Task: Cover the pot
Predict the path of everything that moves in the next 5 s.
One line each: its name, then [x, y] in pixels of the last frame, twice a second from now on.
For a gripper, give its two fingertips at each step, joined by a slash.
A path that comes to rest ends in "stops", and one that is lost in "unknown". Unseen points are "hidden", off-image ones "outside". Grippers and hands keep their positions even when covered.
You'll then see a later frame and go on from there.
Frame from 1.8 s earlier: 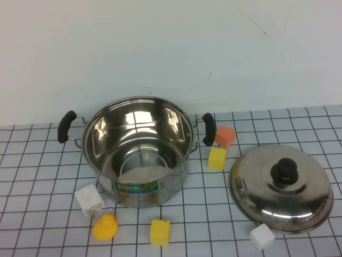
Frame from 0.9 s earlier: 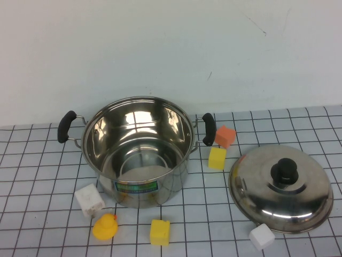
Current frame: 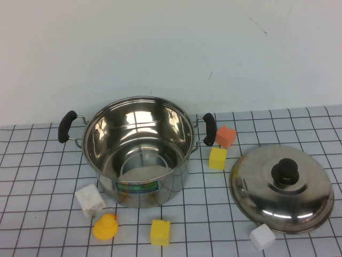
steel pot lid with black knob: [281, 188] [281, 188] [281, 188] [281, 188] [281, 188] [293, 186] [245, 157] [181, 121] [151, 112] [145, 121] [138, 130]
robot's right gripper: outside outside [332, 134]/outside [274, 156]/[299, 147] [271, 170]/[294, 162] [282, 166]/[296, 162] [318, 111]/[337, 105] [181, 57]/[196, 46] [114, 91]/[128, 81] [121, 103]/[135, 95] [117, 108]/[131, 99]

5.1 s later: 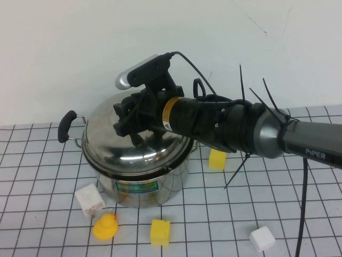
robot's right gripper: [118, 108]/[132, 99] [119, 110]/[133, 102] [119, 110]/[133, 102] [119, 110]/[133, 102] [120, 111]/[134, 102] [123, 109]/[137, 100] [120, 108]/[134, 99] [119, 112]/[135, 102] [114, 98]/[136, 84] [178, 68]/[180, 67] [319, 127]/[319, 127]

